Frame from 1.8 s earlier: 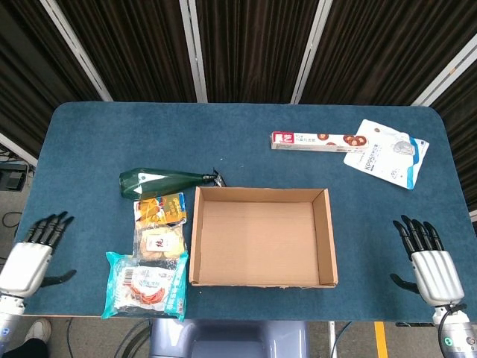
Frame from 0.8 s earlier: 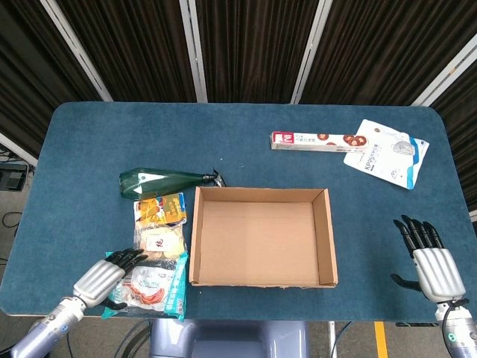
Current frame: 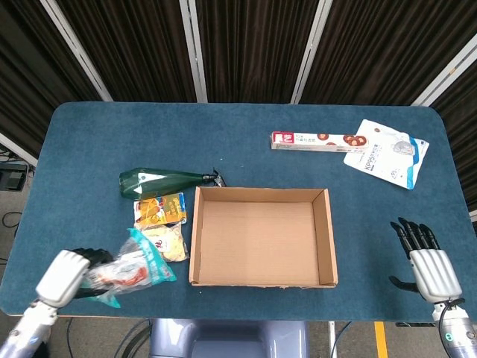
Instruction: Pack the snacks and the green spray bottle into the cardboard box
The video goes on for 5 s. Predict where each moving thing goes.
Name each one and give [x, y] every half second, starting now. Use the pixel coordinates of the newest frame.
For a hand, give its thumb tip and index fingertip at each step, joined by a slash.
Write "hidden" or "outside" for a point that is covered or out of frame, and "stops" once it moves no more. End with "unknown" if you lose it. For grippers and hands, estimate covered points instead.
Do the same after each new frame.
teal-edged snack bag: [128, 270] [166, 247] [235, 236] [250, 244] stops
clear bag of crackers: [160, 242] [160, 242] [160, 242] [160, 242] [160, 242] [160, 243] [162, 243] [145, 236] [158, 235] [225, 247] [223, 251]
left robot hand: [107, 291]/[113, 258] [142, 268]/[148, 233] [207, 251]/[220, 208] [181, 257]/[194, 201] [134, 258]/[140, 205] [145, 258]/[151, 215] [160, 255]/[163, 227] [144, 247]/[139, 226] [158, 247]/[155, 217] [217, 247]/[230, 194] [169, 229]/[171, 173]
right robot hand: [389, 277]/[391, 222] [393, 275]/[396, 220] [400, 273]/[406, 217] [398, 273]/[404, 217] [395, 273]/[399, 218] [393, 272]/[397, 218] [395, 271]/[399, 217] [395, 273]/[398, 218] [394, 273]/[398, 218] [399, 273]/[404, 217] [396, 275]/[400, 219]

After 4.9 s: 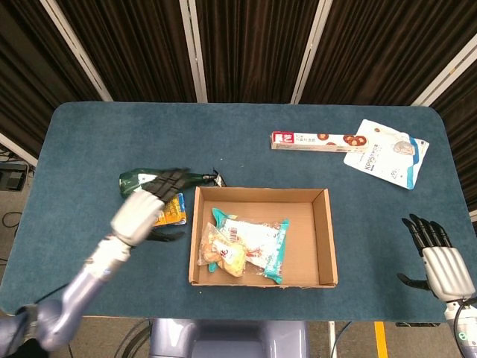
green spray bottle: [168, 183] [168, 183] [168, 183] [168, 183] [171, 181] [180, 174] [158, 150] [238, 206] [258, 222] stops
left robot hand: [184, 233]/[188, 177] [107, 212]/[101, 158] [128, 198]/[124, 149] [136, 200]/[135, 152] [145, 199]/[146, 157] [154, 193]/[153, 159] [134, 177]/[123, 135] [203, 223]/[209, 180] [213, 243]/[226, 190] [173, 244]/[177, 183] [142, 245]/[137, 192]
right robot hand: [397, 274]/[402, 219] [390, 276]/[391, 222] [388, 275]/[389, 221] [391, 273]/[394, 218] [395, 271]/[398, 217] [392, 273]/[395, 218] [387, 277]/[388, 223] [392, 278]/[393, 223] [391, 279]/[391, 224] [390, 280]/[390, 225] [386, 282]/[385, 227]

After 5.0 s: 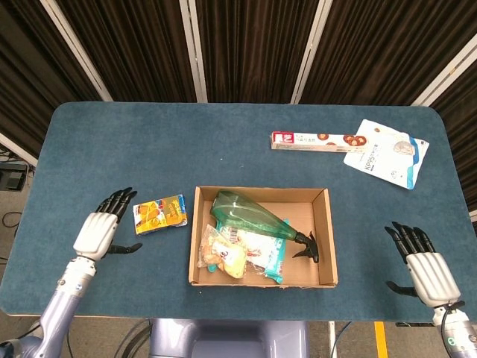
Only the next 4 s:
orange snack packet: [160, 214] [160, 214] [161, 214] [162, 215] [163, 213] [157, 204] [189, 204] [243, 225] [253, 233]
left robot hand: [142, 245]/[137, 192] [146, 236]/[138, 186] [161, 232]/[156, 186] [166, 232]/[162, 193] [168, 230]/[165, 200] [162, 222]/[157, 187] [192, 225]/[192, 183] [237, 247]/[252, 197] [181, 250]/[190, 193]
right robot hand: [386, 282]/[385, 227] [389, 282]/[388, 227] [388, 281]/[387, 226] [389, 280]/[388, 225] [388, 280]/[386, 226] [385, 283]/[383, 228] [385, 285]/[383, 228] [392, 282]/[393, 226] [395, 280]/[397, 224]

